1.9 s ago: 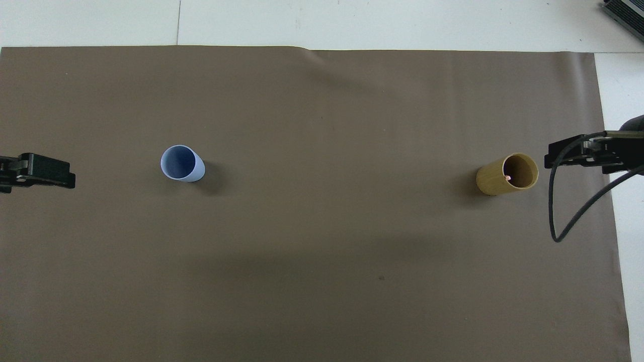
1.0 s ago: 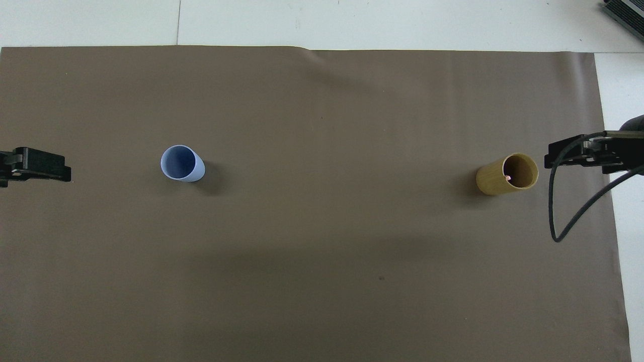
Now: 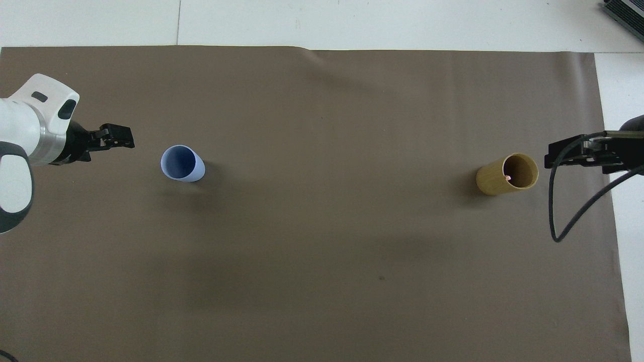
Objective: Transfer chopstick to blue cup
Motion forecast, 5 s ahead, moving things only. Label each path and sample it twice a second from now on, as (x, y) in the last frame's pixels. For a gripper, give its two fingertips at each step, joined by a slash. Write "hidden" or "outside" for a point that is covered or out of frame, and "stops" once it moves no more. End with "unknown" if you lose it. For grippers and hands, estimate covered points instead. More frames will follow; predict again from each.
blue cup: (183, 164) (183, 164) (183, 164) (183, 164) (180, 154) (205, 139) (275, 139) (313, 147) (333, 170) (341, 178) (342, 178)
robot's left gripper: (127, 142)/(86, 154) (161, 148)/(125, 162) (175, 158)/(139, 171) (174, 166)/(146, 175) (161, 162)/(159, 163) (162, 132)/(160, 132) (255, 142)/(253, 142) (297, 149)/(296, 150) (322, 172)/(320, 173) (324, 179)/(322, 179) (328, 160)/(299, 170)

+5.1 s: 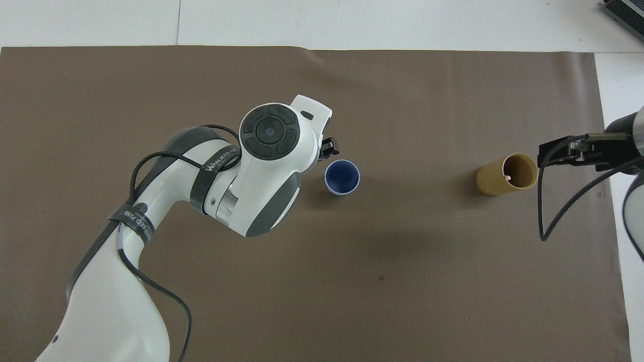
pink chopstick: (503, 179) hidden hidden hidden hidden (517, 151) (484, 136) (418, 138) (365, 161) hidden (355, 185)
robot's left gripper: (321, 153)/(285, 166) (239, 137)/(195, 148) (141, 143)/(90, 146) (74, 157)/(18, 155) (60, 165)/(0, 163) (51, 177)/outside (47, 186)/outside stops
robot's right gripper: (595, 164)/(540, 161) (543, 164)/(494, 170) (529, 171)/(488, 182) (517, 178)/(504, 183) (521, 167)/(517, 169) (552, 155)/(547, 156) (509, 145)/(504, 146) (420, 144)/(415, 145) (379, 166)/(375, 166) (359, 185)/(355, 186) (370, 183)/(343, 187)

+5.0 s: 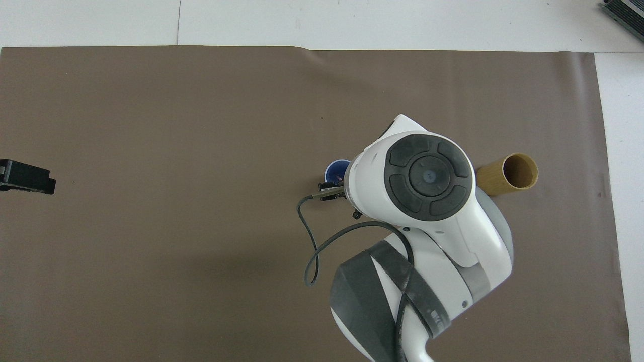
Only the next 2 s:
robot's right gripper: (368, 184)/(344, 188) (442, 163)/(390, 161) (557, 172)/(499, 161) (630, 192)/(564, 179) (621, 188)/(558, 175)

